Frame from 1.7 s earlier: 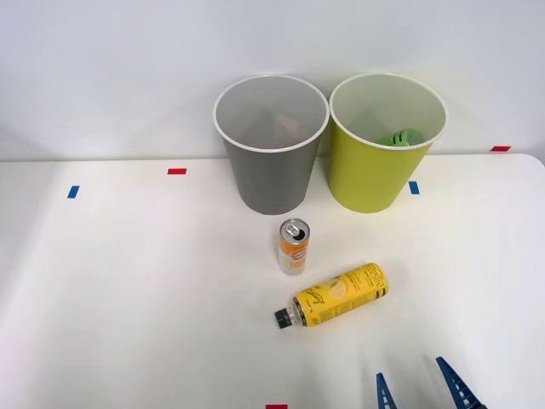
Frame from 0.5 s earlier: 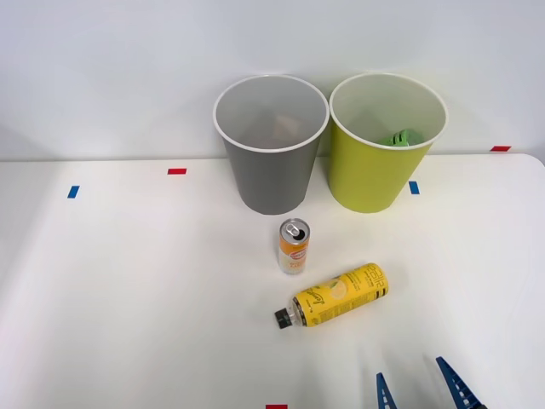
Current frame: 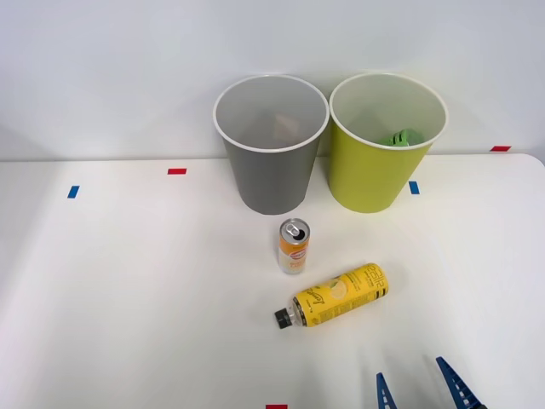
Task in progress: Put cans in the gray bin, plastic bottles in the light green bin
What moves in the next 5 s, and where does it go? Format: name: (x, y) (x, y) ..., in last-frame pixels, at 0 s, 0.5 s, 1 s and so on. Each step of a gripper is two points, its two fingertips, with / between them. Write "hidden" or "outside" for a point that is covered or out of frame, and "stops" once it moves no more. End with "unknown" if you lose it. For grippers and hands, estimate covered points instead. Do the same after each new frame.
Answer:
robot's right gripper: (383, 377)/(438, 362) (383, 377)/(438, 362) (383, 377)/(438, 362) (383, 377)/(438, 362) (383, 377)/(438, 362) (383, 377)/(438, 362) (384, 372)/(439, 347) (400, 356)/(449, 312) (396, 357)/(434, 301) (392, 337)/(426, 277) (390, 354)/(420, 291)

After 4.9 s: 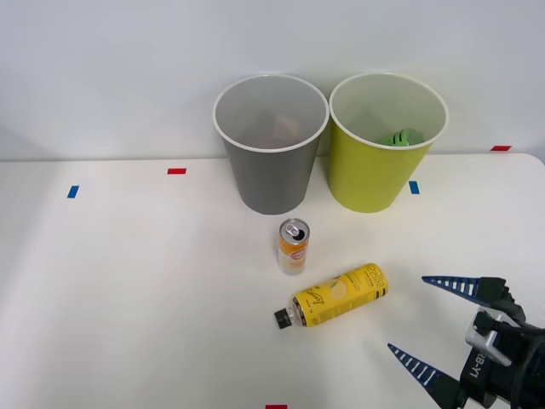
robot's right gripper: (393, 347)/(424, 285) (373, 357)/(396, 291) (377, 348)/(390, 281) (387, 335)/(412, 276) (378, 352)/(399, 288) (370, 354)/(367, 287) (375, 359)/(360, 295) (346, 363)/(332, 298) (340, 346)/(329, 285) (337, 343)/(326, 283) (334, 338)/(324, 279)

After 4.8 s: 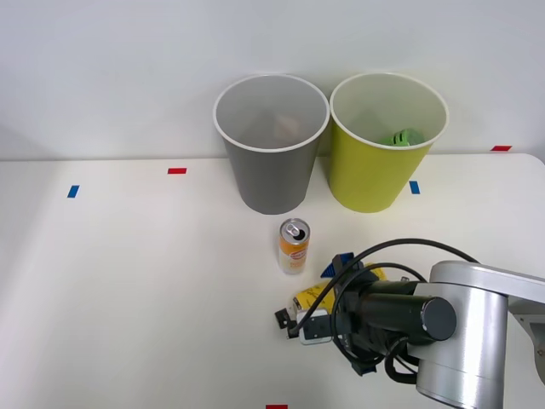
yellow plastic bottle with black cap: (335, 296) (335, 296) (335, 296) (335, 295) (336, 296) (340, 290) (340, 254) (358, 201) (377, 147) (392, 95) (396, 55)
robot's right gripper: (336, 338)/(325, 279) (329, 336)/(319, 279) (328, 330)/(318, 273) (332, 330)/(320, 274) (329, 311)/(324, 291) (329, 300)/(329, 299) (331, 261)/(331, 261) (350, 209)/(350, 209) (358, 157)/(359, 157) (382, 81)/(383, 81) (396, 20)/(396, 20)

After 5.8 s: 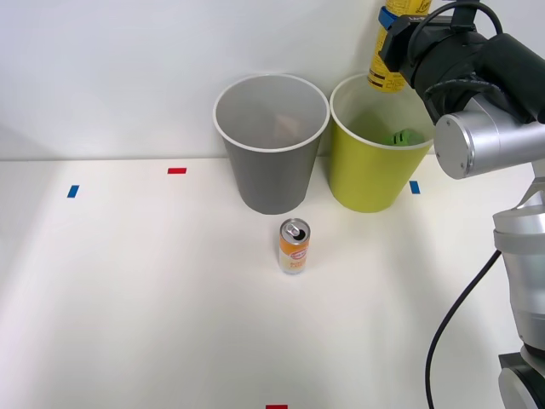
yellow plastic bottle with black cap: (402, 25) (363, 104) (359, 145) stops
robot's right gripper: (395, 10)/(398, 10) (367, 20)/(420, 18) (378, 39)/(441, 31) (413, 102)/(482, 84) (417, 167)/(480, 156) (413, 220)/(472, 212) (413, 247)/(473, 241) (396, 253)/(456, 247) (387, 285)/(448, 269) (400, 316)/(464, 299) (400, 347)/(465, 328)

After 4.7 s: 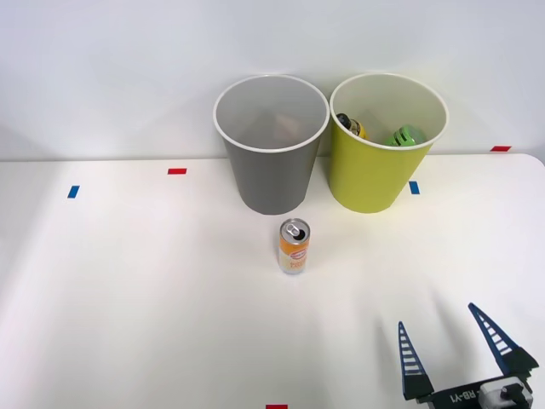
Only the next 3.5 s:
robot's right gripper: (404, 325)/(469, 309) (394, 352)/(459, 332) (390, 359)/(453, 342) (394, 360)/(457, 344) stops

